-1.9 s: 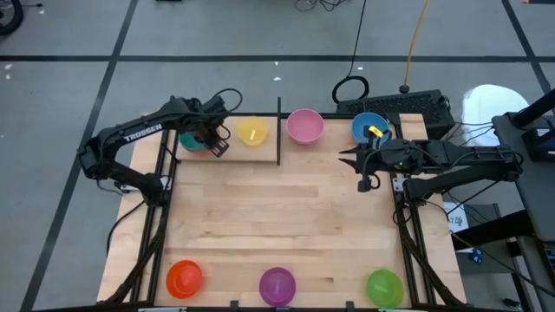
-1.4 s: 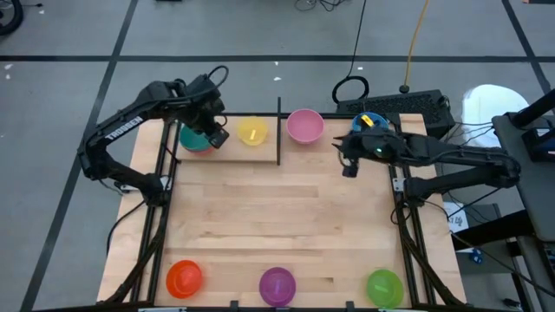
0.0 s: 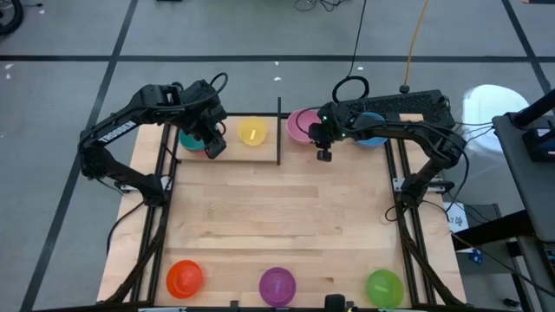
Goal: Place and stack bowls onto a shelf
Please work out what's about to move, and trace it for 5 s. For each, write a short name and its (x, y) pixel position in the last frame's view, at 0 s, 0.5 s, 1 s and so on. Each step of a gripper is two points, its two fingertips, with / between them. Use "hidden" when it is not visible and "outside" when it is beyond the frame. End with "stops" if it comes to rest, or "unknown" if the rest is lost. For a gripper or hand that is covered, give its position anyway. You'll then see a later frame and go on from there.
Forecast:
pink bowl: (305, 126) (307, 127) (314, 127) (307, 176) (300, 191) (300, 195) (300, 196) (299, 197) (299, 198) (293, 190) (271, 169)
robot's left gripper: (222, 139)/(225, 144) (222, 139)/(225, 144) (222, 139)/(225, 144) (225, 140)/(228, 144) (258, 167)/(256, 173) (276, 191)/(271, 196) (284, 196)/(278, 200) (281, 200)/(276, 204) (282, 204)/(278, 207) (275, 207)/(275, 207) (265, 190)/(265, 190)
robot's right gripper: (310, 141)/(310, 138) (308, 143)/(308, 140) (312, 145)/(312, 145) (317, 194)/(317, 194) (314, 210)/(314, 210) (315, 214)/(315, 214) (315, 216)/(315, 216) (315, 216)/(315, 216) (314, 215)/(314, 215) (308, 211)/(306, 208) (306, 196)/(303, 188)

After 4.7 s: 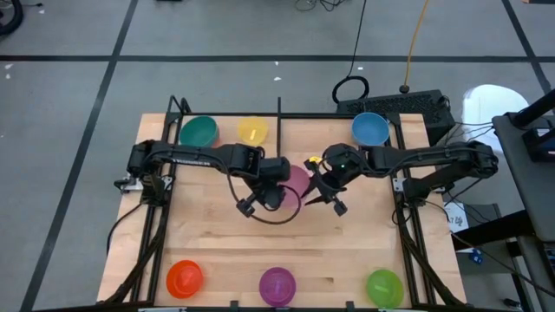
pink bowl: (290, 186) (259, 157) (227, 127) (199, 105) (193, 117) (197, 130) stops
robot's left gripper: (273, 202)/(273, 203) (259, 174)/(259, 174) (229, 135)/(229, 136) (213, 124)/(213, 124) (209, 130)/(209, 130) (214, 142)/(214, 142) (210, 139)/(213, 143) (210, 127)/(212, 130) (219, 129)/(222, 133) (222, 137)/(224, 141) (223, 141)/(225, 145)
robot's right gripper: (304, 206)/(301, 200) (310, 186)/(307, 177) (316, 170)/(315, 162) (317, 170)/(316, 161) (317, 170)/(316, 161) (317, 170)/(316, 161) (317, 169)/(316, 161) (328, 142)/(331, 135) (351, 140)/(355, 135) (351, 142)/(356, 138) (354, 142)/(358, 138)

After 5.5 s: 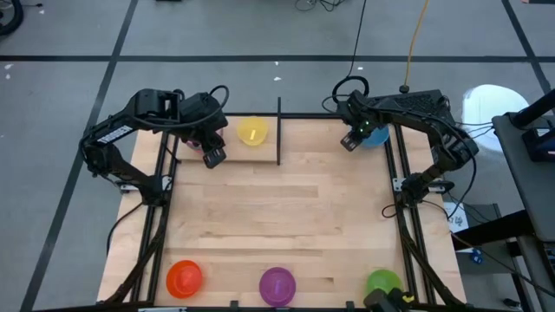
blue bowl: (370, 129) (349, 143) (331, 163) (314, 185) (297, 207) (295, 214) (294, 222) stops
robot's left gripper: (222, 141)/(224, 146) (222, 141)/(224, 146) (223, 146)/(224, 151) (233, 164)/(233, 169) (256, 205)/(253, 209) (271, 210)/(267, 213) (270, 216)/(265, 218) (271, 206)/(267, 209) (279, 208)/(274, 211) (278, 217)/(273, 219) (278, 220)/(273, 222)
robot's right gripper: (352, 139)/(354, 137) (344, 156)/(344, 156) (328, 195)/(328, 195) (309, 220)/(309, 220) (310, 223)/(310, 223) (313, 233)/(313, 232) (314, 234)/(314, 234) (316, 234)/(316, 234) stops

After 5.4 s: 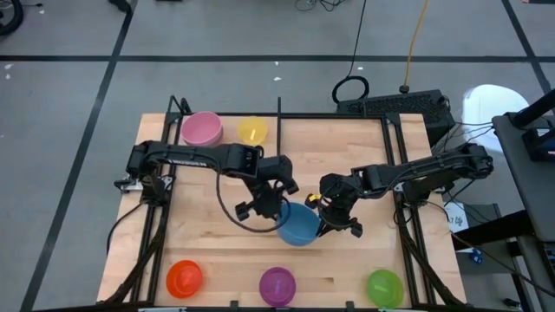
blue bowl: (298, 224) (299, 225) (299, 226) (299, 228) (297, 222) (296, 220) (294, 220) (290, 212) (280, 199) (268, 184) (251, 163)
robot's left gripper: (281, 216)/(276, 219) (282, 218)/(277, 221) (280, 223)/(275, 225) (280, 224)/(275, 226) (278, 214)/(273, 217) (277, 214)/(272, 217) (274, 216)/(273, 216) (271, 213)/(271, 213) (261, 207)/(260, 207) (255, 196)/(255, 196) (242, 185)/(242, 185)
robot's right gripper: (317, 235)/(317, 235) (319, 235)/(319, 235) (321, 238)/(321, 238) (322, 238)/(322, 238) (316, 231)/(316, 231) (315, 230)/(315, 230) (315, 230)/(315, 230) (310, 227)/(308, 224) (303, 205)/(300, 198) (303, 196)/(301, 189) (311, 188)/(309, 181)

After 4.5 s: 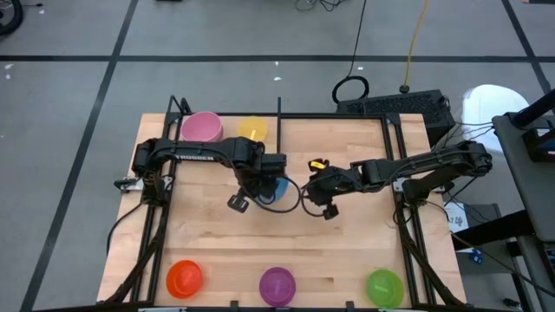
blue bowl: (268, 184) (251, 163) (234, 141) (213, 114) (198, 115) (196, 127) stops
robot's left gripper: (255, 196)/(255, 196) (242, 185)/(242, 185) (237, 164)/(237, 164) (217, 130)/(217, 130) (207, 130)/(207, 130) (205, 142)/(205, 142) (204, 139)/(206, 143) (208, 136)/(210, 139) (210, 142)/(212, 146) (211, 146)/(213, 150) (212, 146)/(213, 151)
robot's right gripper: (303, 196)/(301, 189) (311, 188)/(309, 181) (311, 182)/(309, 175) (311, 180)/(309, 173) (311, 180)/(309, 173) (310, 180)/(309, 173) (310, 179)/(309, 173) (333, 198)/(331, 191) (380, 234)/(377, 227) (374, 263)/(370, 257) (381, 269)/(378, 263)

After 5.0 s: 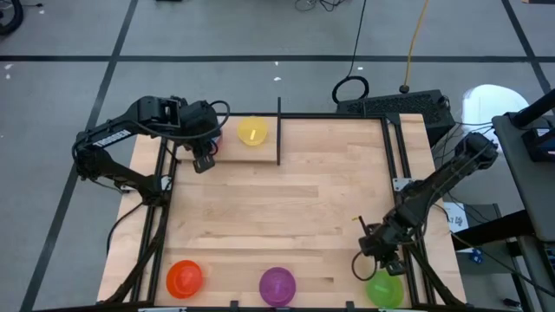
green bowl: (384, 289) (384, 289) (384, 287) (379, 276) (354, 240) (330, 201) (308, 178) (286, 155) (281, 145) (280, 142) (284, 138)
robot's left gripper: (212, 146)/(213, 151) (212, 146)/(213, 151) (212, 146)/(214, 150) (212, 146)/(214, 150) (212, 146)/(214, 150) (213, 145)/(214, 149) (241, 135)/(242, 139) (257, 147)/(259, 151) (270, 145)/(271, 150) (273, 145)/(275, 150) (278, 146)/(280, 150)
robot's right gripper: (381, 269)/(378, 263) (383, 275)/(380, 269) (380, 273)/(377, 267) (374, 267)/(374, 267) (353, 234)/(353, 234) (324, 173)/(324, 173) (298, 148)/(298, 148) (286, 135)/(286, 135) (287, 127)/(287, 127) (285, 125)/(285, 125) (290, 120)/(290, 120)

